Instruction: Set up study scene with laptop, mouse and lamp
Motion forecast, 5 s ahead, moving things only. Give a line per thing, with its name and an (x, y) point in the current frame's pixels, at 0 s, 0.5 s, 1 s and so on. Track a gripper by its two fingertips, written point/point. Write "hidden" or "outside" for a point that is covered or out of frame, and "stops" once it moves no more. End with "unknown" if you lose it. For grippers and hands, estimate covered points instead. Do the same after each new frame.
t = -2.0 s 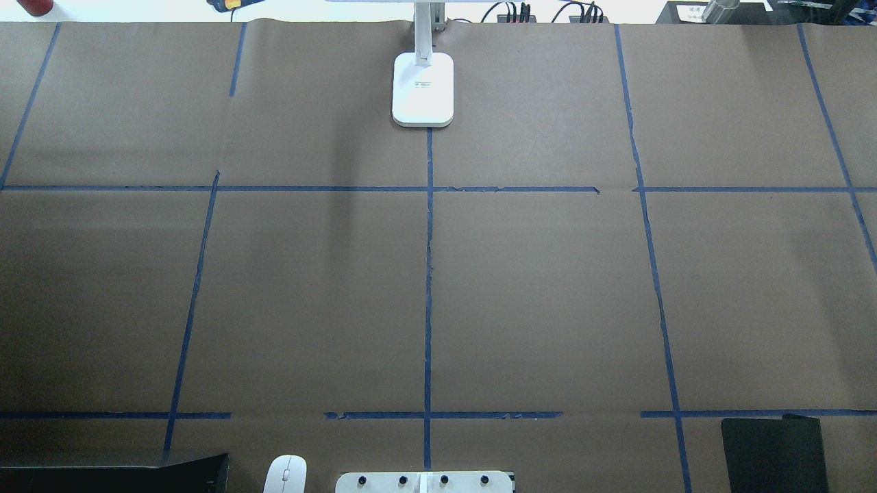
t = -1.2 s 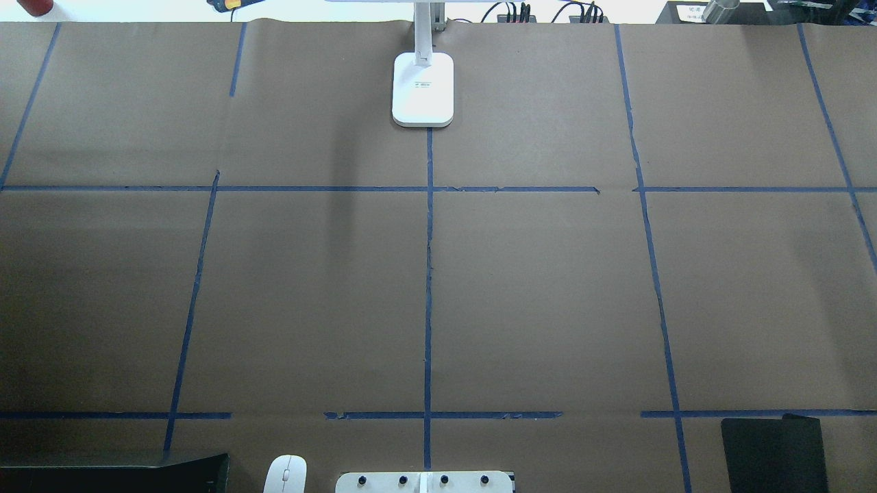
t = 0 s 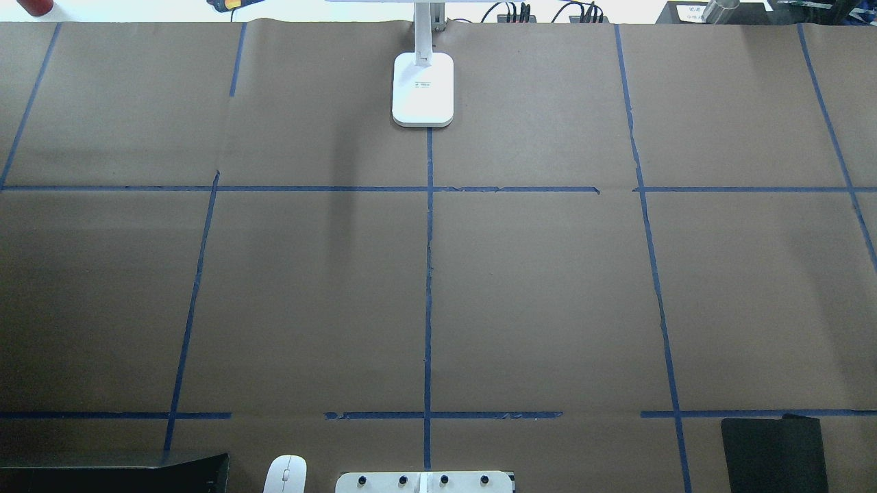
grey open laptop: (112, 479) (112, 479) (112, 479) (112, 479) (112, 479) (112, 479) (112, 477) (111, 473) (110, 469) (111, 438) (132, 368)
robot's left gripper: outside outside outside outside/(19, 296) outside/(39, 376) outside/(37, 436) outside/(41, 438) outside/(42, 437) (20, 450)/(25, 442) (8, 387)/(10, 382) (49, 264)/(50, 260)

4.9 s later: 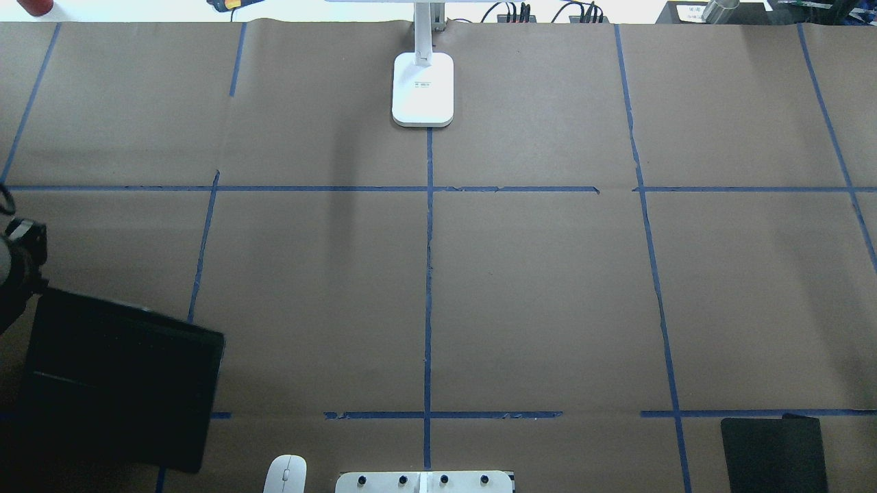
grey open laptop: (121, 381) (224, 271) (339, 226) (384, 210) (403, 203) (406, 200) stops
robot's left gripper: (35, 278)/(37, 274) (174, 191)/(175, 187) (304, 148)/(305, 145) (377, 137)/(377, 134) (398, 132)/(398, 129) (390, 145)/(391, 121) (321, 192)/(339, 130) (246, 288)/(295, 232) (213, 350)/(278, 310) (217, 383)/(287, 349) (216, 386)/(288, 356)
robot's right gripper: outside outside outside outside outside outside outside outside outside (800, 375)/(857, 387) (783, 438)/(842, 449)

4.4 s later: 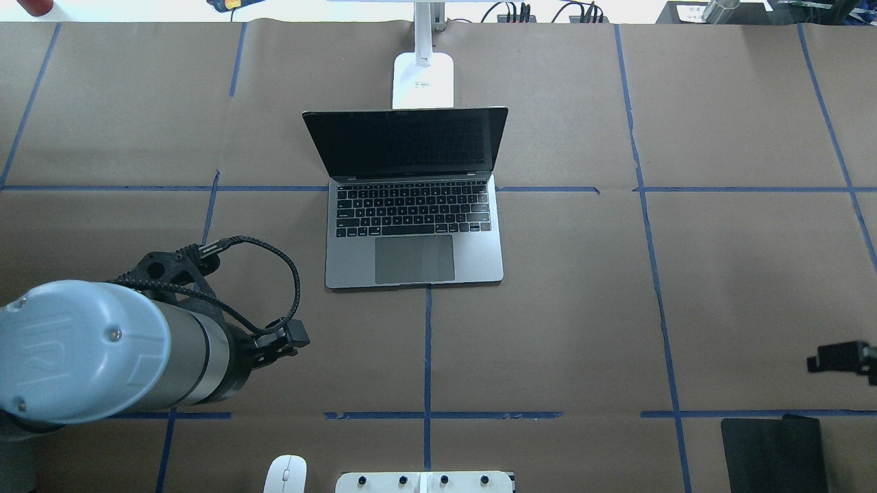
black mouse pad: (774, 460) (774, 460) (774, 460) (774, 460) (774, 460) (771, 458) (755, 451) (738, 444) (721, 406) (694, 376) (648, 337)
robot's left gripper: (216, 380)/(286, 346) (217, 386)/(288, 355) (213, 387)/(285, 356) (213, 387)/(285, 357) (213, 387)/(285, 356) (213, 387)/(285, 356) (206, 391)/(278, 361) (194, 415)/(269, 396) (193, 447)/(264, 439) (189, 472)/(259, 469) (214, 479)/(279, 479)
robot's right gripper: (810, 366)/(867, 378) (780, 431)/(838, 443) (791, 454)/(850, 464) (790, 459)/(848, 469) (802, 464)/(826, 468) (814, 466)/(815, 467) (805, 462)/(806, 462) (769, 423)/(770, 424) (750, 381)/(750, 381) (696, 337)/(697, 337) (638, 285)/(638, 285)

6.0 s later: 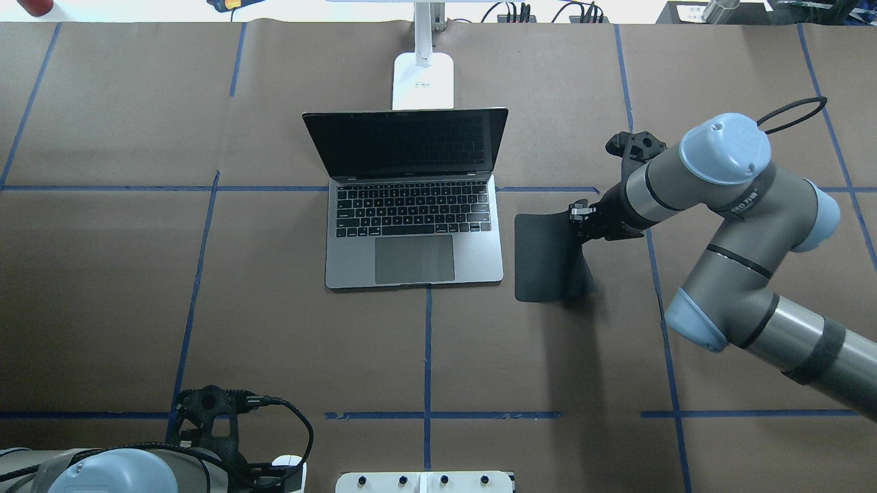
black mouse pad: (550, 256) (556, 241) stops
white computer mouse: (285, 481) (285, 481) (285, 481) (285, 481) (285, 481) (285, 481) (285, 481) (289, 481) (294, 481) (299, 477) (300, 453)
robot's left gripper: (222, 479)/(286, 479) (221, 479)/(285, 479) (221, 492)/outside outside outside outside outside outside outside (279, 488)/(318, 489) (284, 439)/(324, 438)
robot's right gripper: (576, 232)/(576, 232) (582, 218)/(588, 220) (590, 197)/(632, 209) (618, 188)/(670, 196) (647, 181)/(703, 185) (654, 183)/(710, 187) (658, 185)/(715, 190) (662, 188)/(719, 192) (666, 191)/(724, 196) (666, 192)/(723, 196) (686, 206)/(745, 208)

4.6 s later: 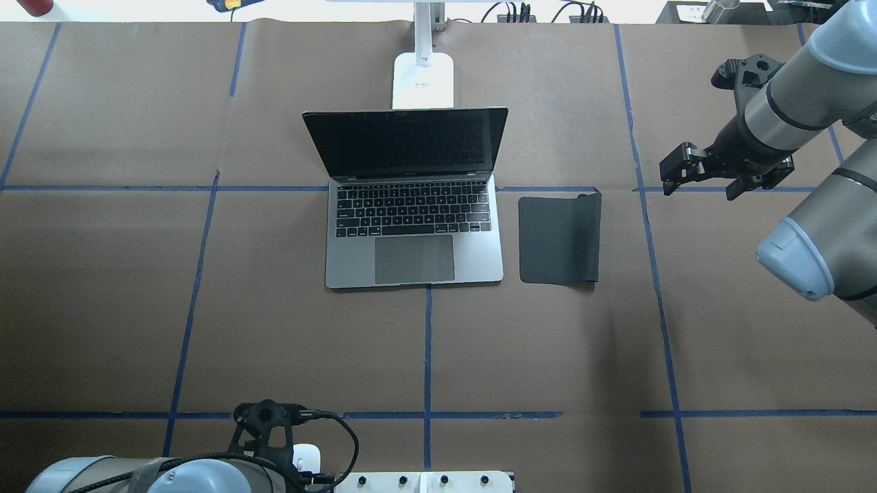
white computer mouse: (300, 477) (300, 447) (410, 352) (501, 301) (548, 267) (557, 249) (558, 242) (559, 237) stops
robot's left gripper: (278, 483)/(317, 483) (296, 424)/(336, 423) (386, 349)/(424, 349) (488, 295)/(525, 294) (532, 259)/(567, 257) (539, 244)/(573, 242) (537, 235)/(570, 233) (532, 231)/(582, 226) (535, 219)/(588, 212) (472, 231)/(526, 222) (332, 211)/(385, 206)
robot's right gripper: (666, 192)/(724, 196) (697, 212)/(756, 214) (767, 236)/(828, 233) (861, 251)/outside outside outside outside outside outside outside outside

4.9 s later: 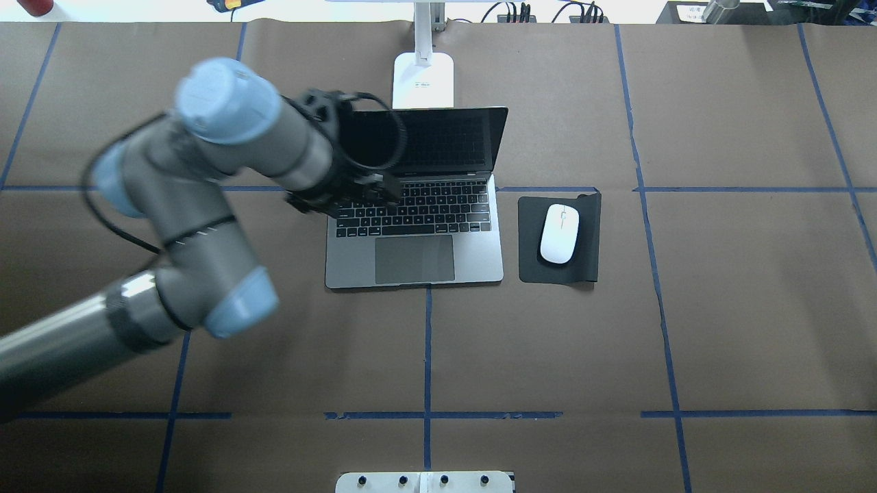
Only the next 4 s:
robot's left gripper: (352, 216)/(404, 209) (179, 178)/(234, 185) outside/(16, 171) outside outside outside stops

